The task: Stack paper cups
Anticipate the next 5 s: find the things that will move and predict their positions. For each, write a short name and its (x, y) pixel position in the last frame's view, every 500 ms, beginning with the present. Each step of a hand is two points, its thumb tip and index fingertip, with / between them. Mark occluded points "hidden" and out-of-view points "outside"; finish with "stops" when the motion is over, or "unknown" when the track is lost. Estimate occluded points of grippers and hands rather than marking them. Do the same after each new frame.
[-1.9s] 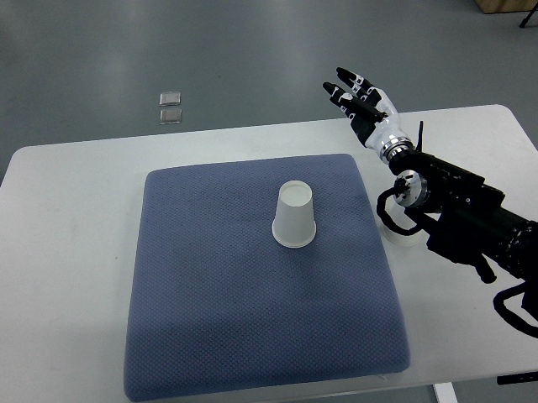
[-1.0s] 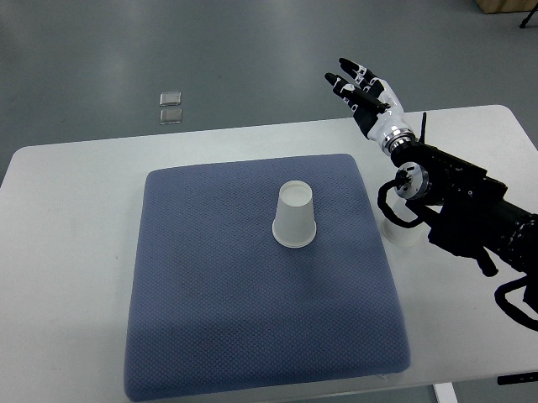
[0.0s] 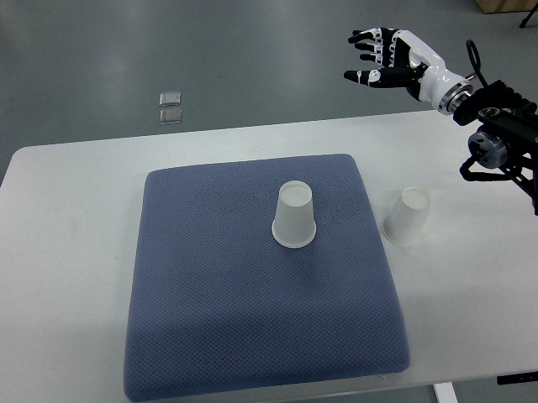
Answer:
white paper cup: (407, 217) (407, 217) (407, 217) (407, 217) (408, 217) (409, 216) (411, 216) (414, 216) (415, 216) stops
five-fingered robot hand: (345, 76)/(349, 39) (402, 159)/(378, 128) (425, 199)/(392, 178) (420, 220)/(388, 204) (422, 221)/(390, 205) (424, 221)/(393, 206) (425, 224)/(395, 209) (425, 230)/(396, 216) (425, 228)/(398, 216) (424, 226)/(400, 216) (421, 224)/(400, 214)

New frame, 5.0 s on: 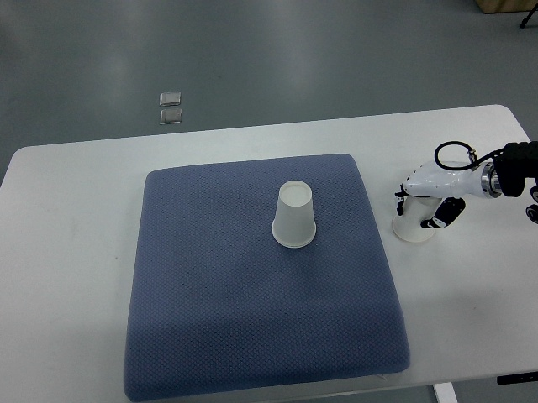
white paper cup: (418, 214) (397, 183) (376, 153) (327, 153) (290, 169) (294, 175) (297, 178) (296, 187) (294, 212) stops
five-fingered robot hand: (421, 224)/(400, 214) (402, 192)/(378, 183) (382, 160)/(356, 151) (335, 160)/(307, 154) (298, 177)/(269, 173) (302, 185)/(274, 181) (304, 189)/(277, 183) (304, 191)/(276, 185) (304, 182)/(271, 173) (283, 137)/(254, 111) (285, 69)/(274, 28)

